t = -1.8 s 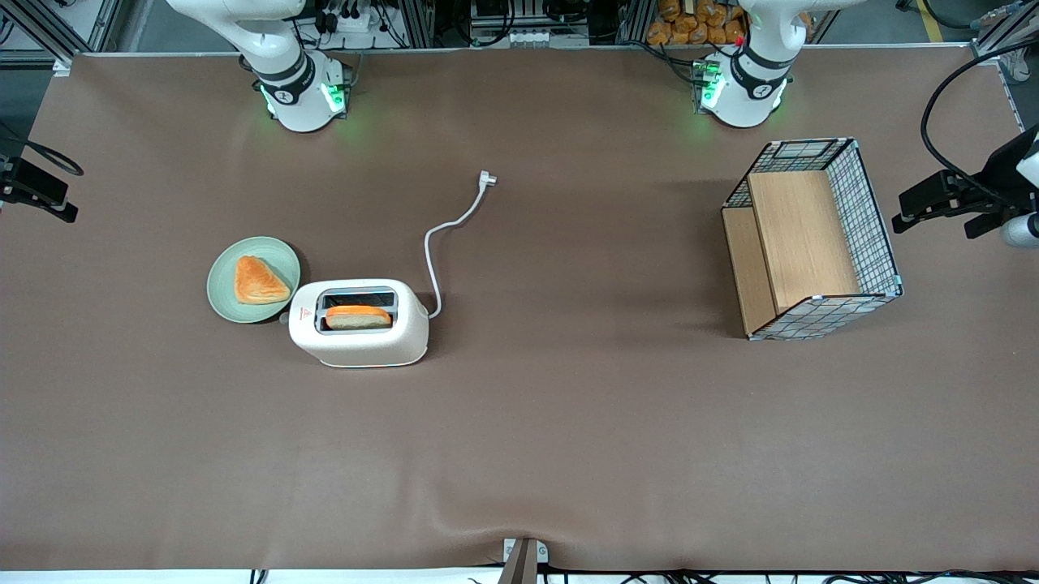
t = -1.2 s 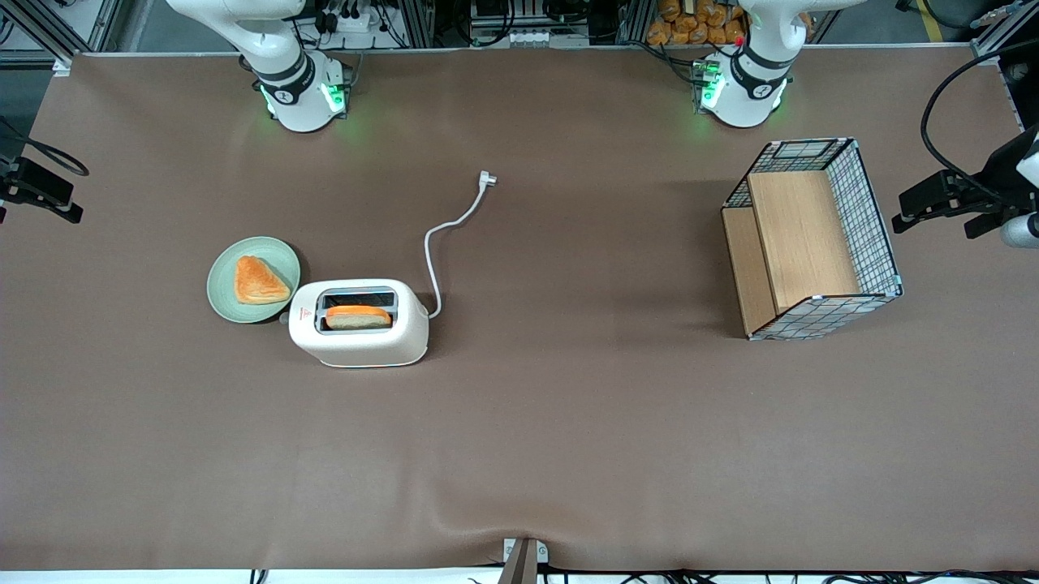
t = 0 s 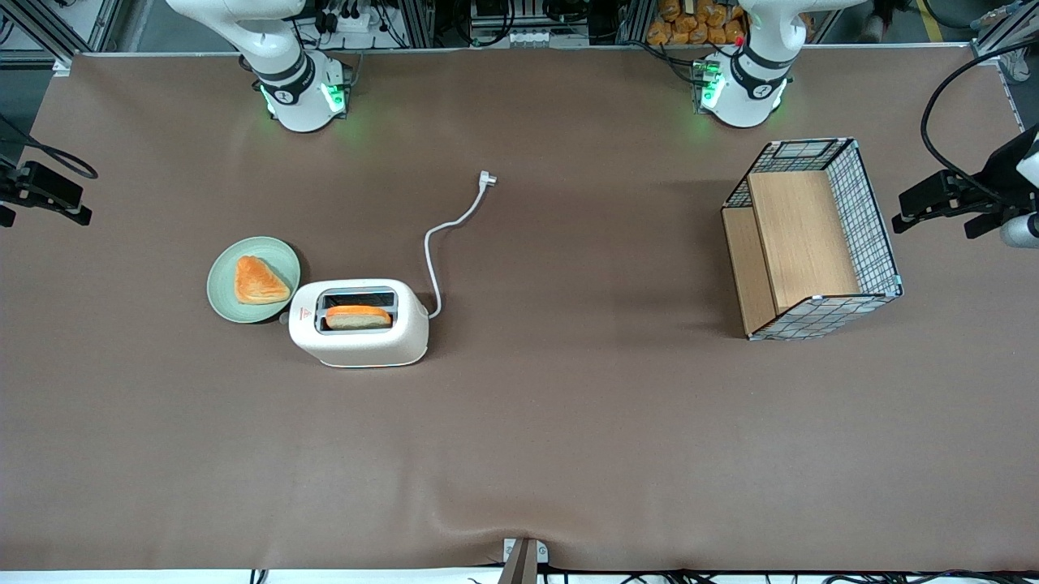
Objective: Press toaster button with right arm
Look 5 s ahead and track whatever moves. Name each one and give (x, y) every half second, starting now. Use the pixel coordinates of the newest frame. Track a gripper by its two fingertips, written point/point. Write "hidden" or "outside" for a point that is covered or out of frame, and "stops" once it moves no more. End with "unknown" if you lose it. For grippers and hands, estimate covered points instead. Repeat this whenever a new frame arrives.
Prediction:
gripper: (17, 221)/(87, 219) (49, 231)/(110, 228) (138, 250)/(147, 249) (183, 275)/(184, 275) (227, 296)/(228, 296) (246, 303)/(246, 303) (261, 311)/(262, 311) (272, 315)/(272, 315) (279, 319)/(279, 319) (284, 323)/(285, 323) (287, 326)/(288, 326)

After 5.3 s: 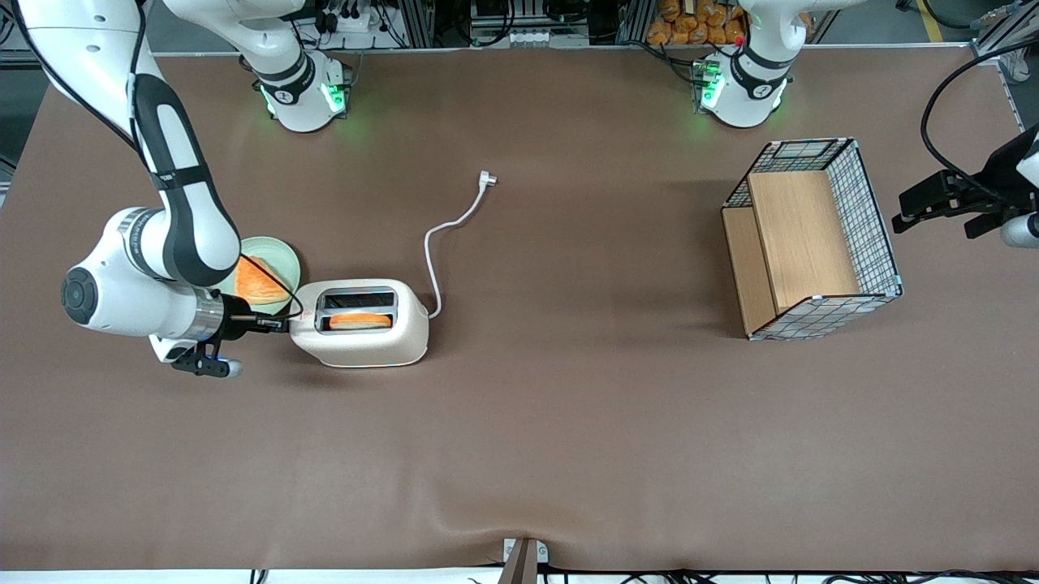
gripper: (290, 327)/(290, 327) (292, 328)/(292, 328) (292, 330)/(293, 330) (294, 330)/(294, 330) (294, 332)/(295, 332) (295, 332)/(295, 332) (295, 332)/(295, 332) (295, 332)/(296, 332) (303, 327)/(304, 327) (286, 320)/(287, 320) (219, 314)/(235, 313)

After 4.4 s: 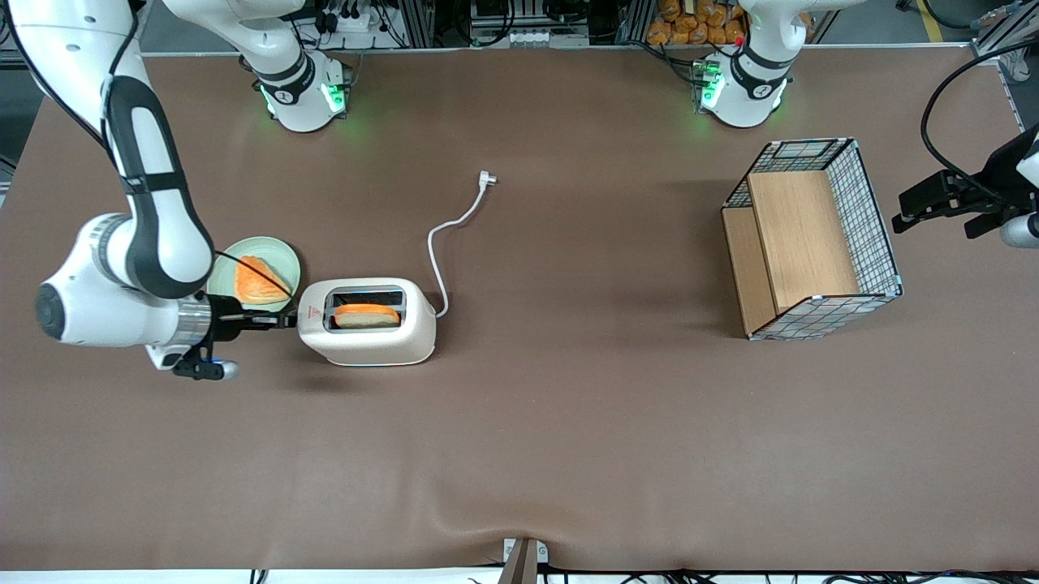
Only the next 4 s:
gripper: (294, 321)/(295, 321) (236, 314)/(245, 314) (137, 305)/(188, 301) (42, 272)/(110, 269) (19, 224)/(87, 222) stops

